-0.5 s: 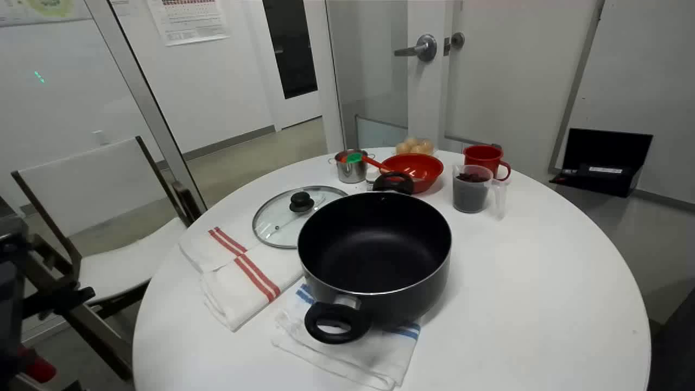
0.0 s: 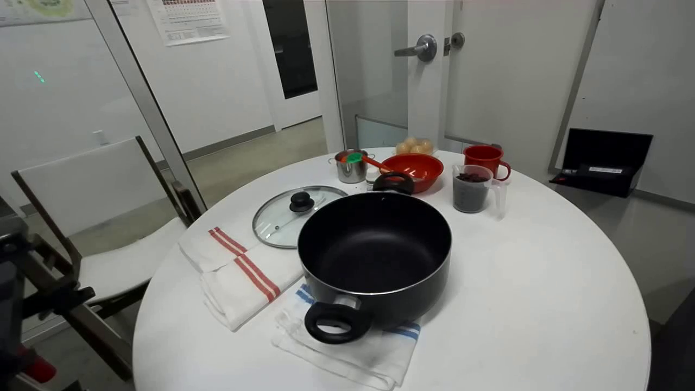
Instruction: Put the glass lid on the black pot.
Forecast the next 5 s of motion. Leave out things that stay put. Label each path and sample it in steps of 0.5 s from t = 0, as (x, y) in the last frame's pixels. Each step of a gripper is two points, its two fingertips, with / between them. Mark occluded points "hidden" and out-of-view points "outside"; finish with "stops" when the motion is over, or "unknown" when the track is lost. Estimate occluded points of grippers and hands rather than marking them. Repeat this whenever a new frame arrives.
glass lid with black knob: (301, 216) (301, 216) (301, 216) (301, 216) (301, 216) (301, 216) (301, 216) (301, 216) (301, 216) (302, 211) (304, 197)
gripper: outside outside (185, 35)/(169, 40) (251, 122)/(232, 121) (290, 160)/(270, 157) (310, 175)/(291, 169) (310, 190)/(293, 182) (309, 200)/(293, 191) (309, 203)/(296, 195) (307, 203)/(299, 197) (308, 184)/(299, 179)

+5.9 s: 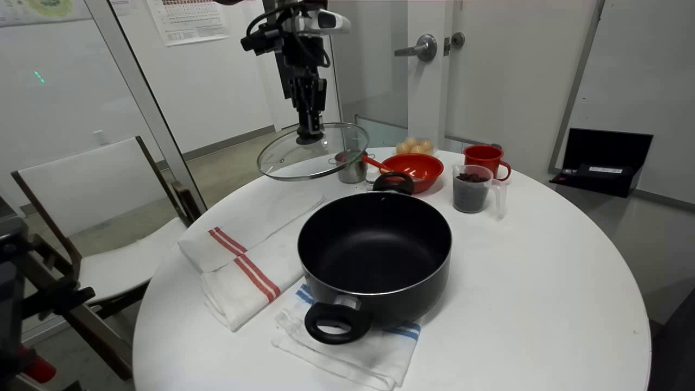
glass lid with black knob: (313, 151) (340, 155) (358, 177) (364, 196) (368, 213) (370, 225) (371, 234) (373, 236) stops
gripper: (315, 134)/(307, 131) (341, 134)/(333, 131) (359, 155)/(353, 150) (367, 173)/(363, 164) (367, 193)/(365, 181) (368, 208)/(366, 195) (369, 216)/(368, 203) (370, 217)/(369, 203) stops

